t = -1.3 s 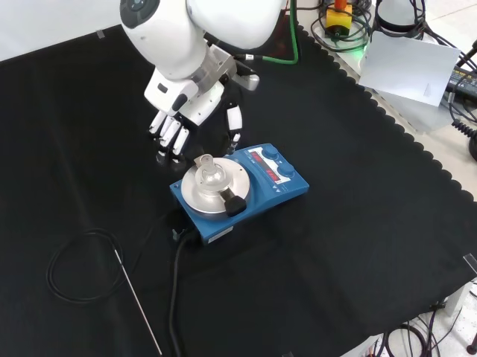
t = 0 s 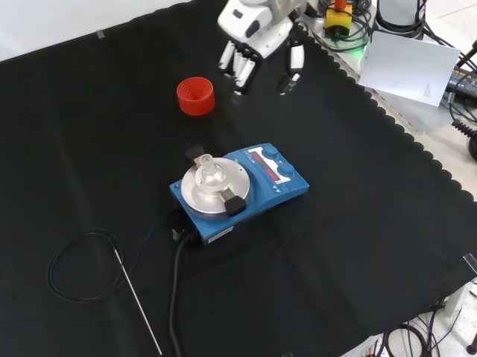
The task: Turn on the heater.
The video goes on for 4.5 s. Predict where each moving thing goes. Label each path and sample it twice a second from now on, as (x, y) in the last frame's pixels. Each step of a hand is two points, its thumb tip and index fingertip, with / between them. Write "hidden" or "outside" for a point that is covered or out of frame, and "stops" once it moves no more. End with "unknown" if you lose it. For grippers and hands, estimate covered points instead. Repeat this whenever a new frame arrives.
white five-fingered robot hand: (282, 93)/(236, 100) (301, 96)/(264, 109) (310, 106)/(277, 127) (316, 116)/(283, 142) (319, 122)/(285, 150) (322, 128)/(288, 158) (321, 130)/(287, 161) (319, 131)/(284, 163) (317, 133)/(283, 165) (316, 135)/(284, 167)

